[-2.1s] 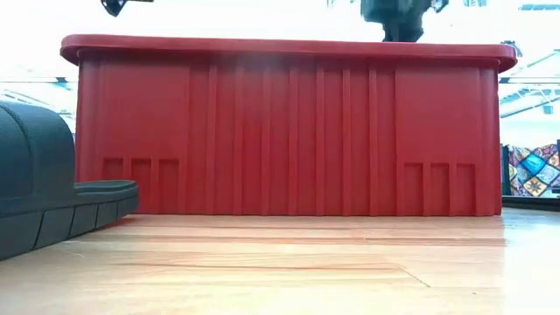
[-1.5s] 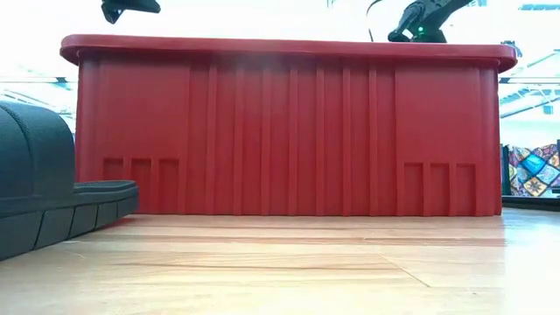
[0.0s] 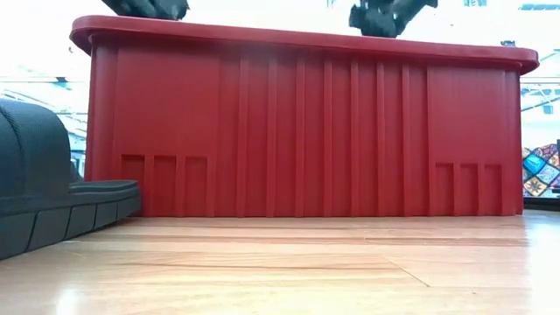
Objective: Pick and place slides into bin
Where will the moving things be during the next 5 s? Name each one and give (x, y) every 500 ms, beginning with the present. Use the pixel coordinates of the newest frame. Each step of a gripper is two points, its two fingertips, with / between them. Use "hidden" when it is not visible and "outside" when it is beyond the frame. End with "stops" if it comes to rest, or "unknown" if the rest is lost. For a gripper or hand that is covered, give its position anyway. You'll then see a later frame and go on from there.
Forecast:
red plastic bin: (304, 123) (304, 123) (304, 123) (298, 124) (295, 125) (294, 125) stops
robot's left gripper: (202, 63)/(203, 63) (215, 92)/(215, 92) (202, 117)/(202, 117) (195, 118)/(195, 118) (191, 119)/(191, 119) (198, 62)/(198, 62) (149, 12)/(149, 12) outside outside (99, 15)/(99, 15) (127, 38)/(127, 38)
robot's right gripper: (346, 70)/(346, 70) outside outside outside outside outside outside (328, 11)/(328, 11) (326, 14)/(326, 14) outside outside

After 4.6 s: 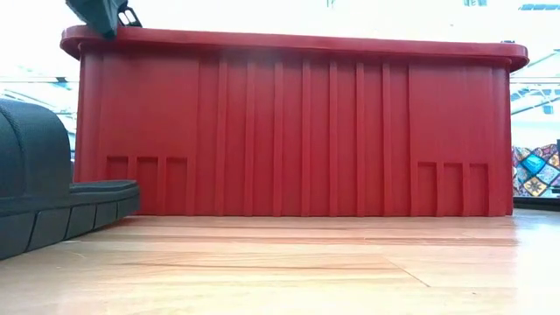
black rubber slide: (35, 185) (35, 185) (35, 185) (35, 185) (35, 185) (60, 68) (126, 15) (221, 5) hidden hidden hidden
robot's left gripper: (112, 34)/(112, 34) (111, 5)/(111, 5) outside outside outside outside outside outside (269, 44)/(269, 44) (302, 79)/(302, 78) (319, 103)/(319, 103)

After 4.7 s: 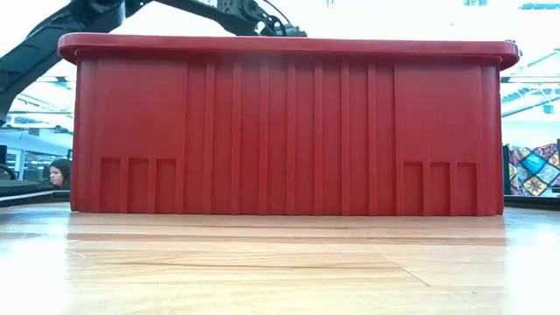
robot's left gripper: (312, 90)/(312, 90) (324, 110)/(324, 110) (326, 114)/(324, 112) (327, 117)/(322, 116) (331, 101)/(330, 104) outside outside outside outside outside outside
robot's right gripper: outside outside outside outside outside outside (308, 58)/(308, 58) (315, 131)/(315, 131) (339, 147)/(339, 147) (335, 118)/(335, 118) (338, 25)/(338, 25)

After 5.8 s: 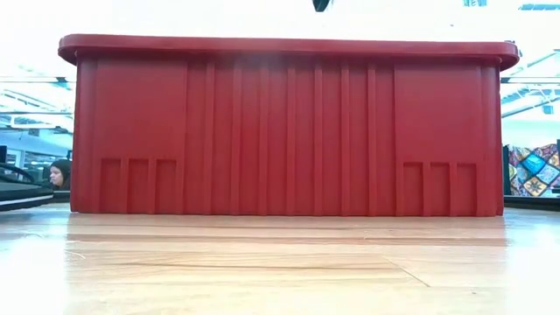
black sandal with white stripe: (7, 191) (7, 191) (7, 191) (7, 191) (9, 190) (28, 96) hidden (229, 23) hidden hidden hidden
robot's left gripper: outside outside outside outside outside outside outside outside (259, 47)/(259, 47) (267, 57)/(267, 57) (278, 31)/(278, 31)
robot's right gripper: outside outside outside outside outside outside outside outside outside/(308, 7) (296, 26)/(296, 25) (280, 51)/(283, 46)

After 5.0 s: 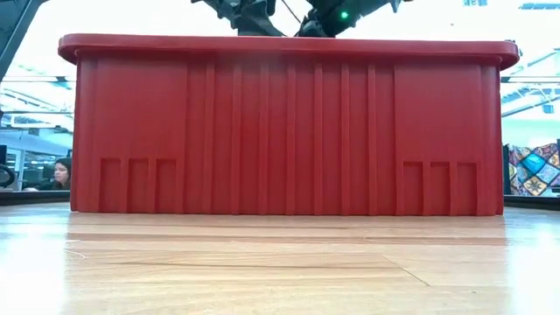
black sandal with white stripe: hidden (267, 53) (265, 40) hidden hidden hidden hidden hidden hidden hidden hidden
robot's left gripper: (278, 31)/(278, 31) (277, 17)/(277, 17) (274, 15)/(274, 15) (259, 36)/(259, 27) (250, 44)/(252, 27) (243, 45)/(244, 27) stops
robot's right gripper: (280, 51)/(283, 46) (276, 33)/(280, 28) (273, 29)/(273, 28) (282, 51)/(282, 51) (272, 95)/(272, 95) (281, 130)/(281, 130) (285, 128)/(285, 126) (286, 123)/(286, 119) (309, 125)/(307, 120) (315, 112)/(313, 108) (304, 74)/(301, 75)

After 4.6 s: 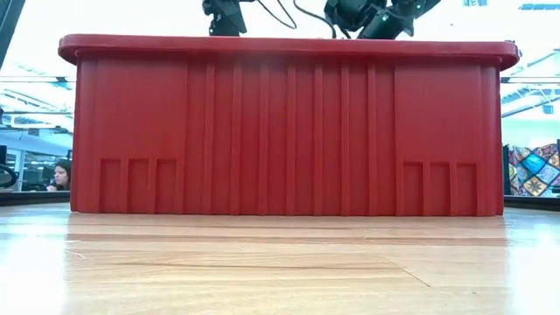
robot's left gripper: (245, 44)/(244, 28) (244, 46)/(243, 29) (244, 45)/(242, 28) (235, 47)/(234, 28) (233, 47)/(229, 28) (232, 48)/(229, 30) (232, 47)/(230, 28) (232, 46)/(230, 26) (232, 44)/(228, 24) outside outside
robot's right gripper: (317, 113)/(315, 109) (297, 57)/(293, 60) (280, 89)/(275, 92) (273, 117)/(266, 115) (274, 134)/(267, 131) (282, 141)/(282, 140) (282, 135)/(281, 134) (293, 132)/(292, 132) (289, 115)/(288, 115) outside outside

